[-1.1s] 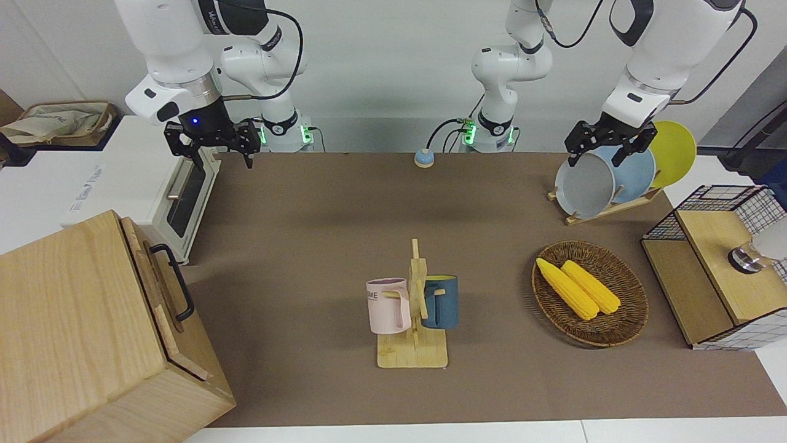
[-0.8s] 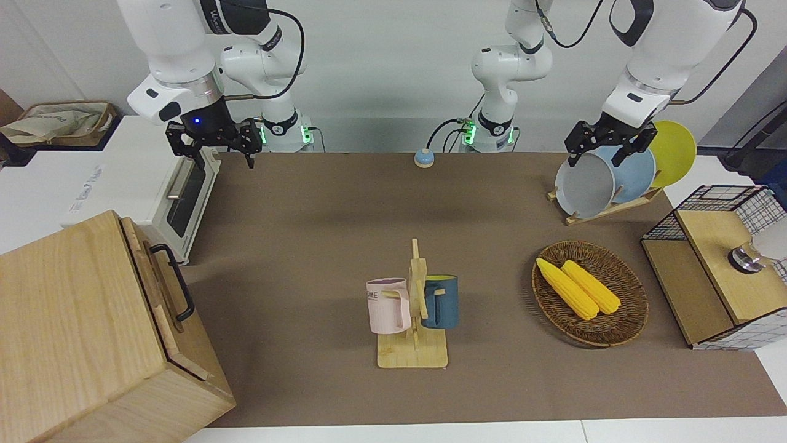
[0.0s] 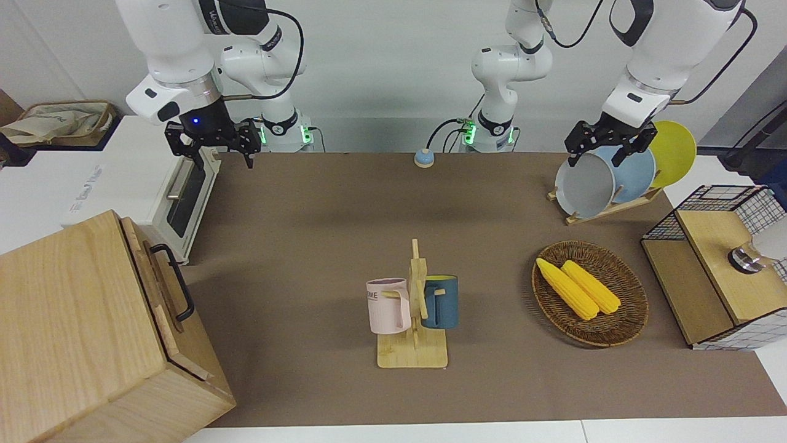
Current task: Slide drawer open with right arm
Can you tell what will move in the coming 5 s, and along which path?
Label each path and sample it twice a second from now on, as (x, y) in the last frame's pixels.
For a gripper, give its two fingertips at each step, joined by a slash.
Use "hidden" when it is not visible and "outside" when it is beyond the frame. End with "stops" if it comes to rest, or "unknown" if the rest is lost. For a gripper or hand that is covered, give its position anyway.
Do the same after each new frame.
wooden drawer with black handle: (101, 330) (101, 330) (101, 330) (101, 330) (101, 330) (101, 330) (101, 330) (101, 330) (101, 330) (101, 330) (125, 318)
left gripper: (199, 166)/(250, 167) (199, 166)/(250, 168) (200, 166)/(255, 170) (200, 180)/(246, 191) (202, 198)/(239, 214) (206, 224)/(232, 243) (192, 247)/(215, 267) (179, 259)/(203, 279) (164, 269)/(181, 285) (158, 278)/(167, 287) (186, 269)/(191, 275)

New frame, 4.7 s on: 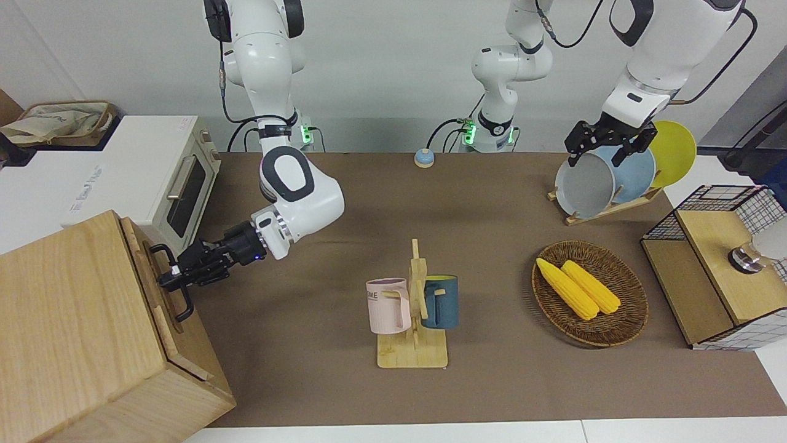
wooden drawer with black handle: (101, 330) (137, 312) (186, 288) (219, 271) (225, 268) stops
small green box: hidden (176, 277) (221, 255) (256, 237) (262, 234) stops
left gripper: (159, 281)/(165, 287) (200, 263)/(205, 269) (253, 238)/(258, 244) (289, 220)/(294, 226) (299, 209)/(306, 222) (305, 199)/(313, 222) (328, 187)/(341, 209) (317, 161)/(346, 183) (275, 145)/(319, 159) (222, 146)/(271, 151) (186, 153)/(235, 156)

